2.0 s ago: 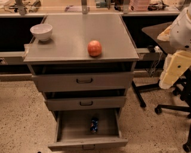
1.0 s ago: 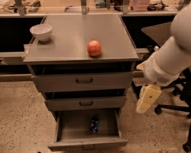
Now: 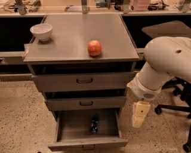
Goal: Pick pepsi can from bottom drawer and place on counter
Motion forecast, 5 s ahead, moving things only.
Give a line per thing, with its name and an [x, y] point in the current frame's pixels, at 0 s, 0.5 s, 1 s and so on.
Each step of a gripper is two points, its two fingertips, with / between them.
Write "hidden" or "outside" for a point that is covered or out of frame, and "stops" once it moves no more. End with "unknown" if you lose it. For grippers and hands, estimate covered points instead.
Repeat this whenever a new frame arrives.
robot gripper: [127, 86]/[136, 126] [112, 93]/[136, 128] [107, 98]/[140, 128] [107, 99]/[141, 125] [106, 100]/[141, 122] [103, 100]/[135, 118] [99, 100]/[130, 114] [96, 108]/[124, 119] [96, 109]/[124, 120] [89, 113]/[115, 120] [85, 118]/[109, 122]

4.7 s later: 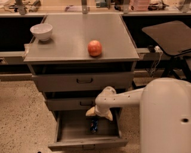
robot gripper: [86, 115]/[112, 120] [84, 119]/[108, 123] [81, 123]/[104, 127] [80, 126]/[102, 129] [80, 126]/[102, 129] [81, 126]/[103, 129] [84, 126]/[105, 129] [87, 127]/[104, 129] [91, 128]/[101, 128] stops

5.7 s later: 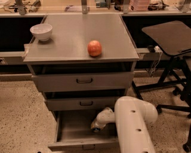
blue pepsi can: [96, 125] [97, 125] [96, 127] [94, 127] [94, 125] [93, 126] [93, 127] [94, 128] [95, 129] [95, 128] [96, 127]
robot gripper: [91, 128]/[101, 129] [92, 128]/[101, 129] [91, 130]/[100, 131] [89, 130]/[96, 133] [89, 126]/[95, 130] [88, 128]/[94, 130] [87, 130]/[94, 132] [88, 132]/[95, 134] [88, 135]/[96, 135] [89, 134]/[97, 135] [90, 133]/[98, 134]

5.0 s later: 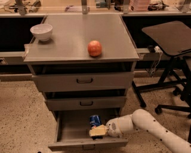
blue pepsi can: [96, 127] [102, 108] [108, 89] [110, 86] [113, 71] [115, 52] [112, 39] [109, 30] [110, 25] [115, 39] [116, 42]
robot gripper: [90, 133]/[98, 134] [95, 113]/[107, 115] [101, 94]/[115, 97] [103, 90]/[117, 94] [105, 77]/[121, 79] [107, 58]/[123, 60] [104, 45]/[120, 47] [101, 35]/[116, 38] [102, 30]/[118, 33] [103, 35]/[127, 40] [102, 37]/[133, 45]

